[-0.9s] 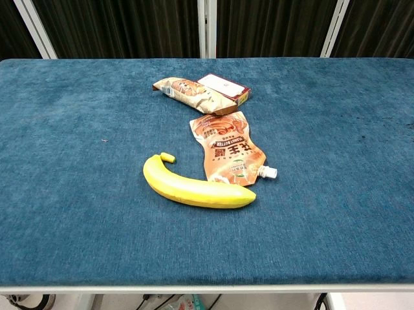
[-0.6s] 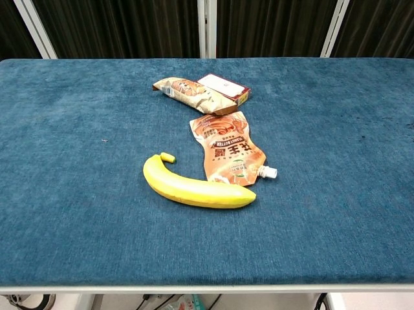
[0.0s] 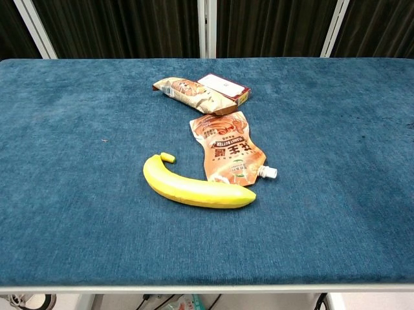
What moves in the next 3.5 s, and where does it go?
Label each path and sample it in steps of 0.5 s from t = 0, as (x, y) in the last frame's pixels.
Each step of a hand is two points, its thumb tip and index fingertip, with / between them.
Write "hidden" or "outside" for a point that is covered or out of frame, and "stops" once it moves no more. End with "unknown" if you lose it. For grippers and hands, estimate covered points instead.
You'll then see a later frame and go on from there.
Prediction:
orange peanut butter pouch: (228, 148) (228, 148) (228, 148) (219, 148) (212, 146) (220, 142) (241, 132) (252, 114)
five-fingered robot hand: outside (318, 167)/(278, 94) (267, 164)/(225, 112) (247, 168)/(194, 126) (231, 165)/(188, 136) (218, 156)/(204, 136) (223, 135)/(221, 121) (232, 116)/(230, 100)

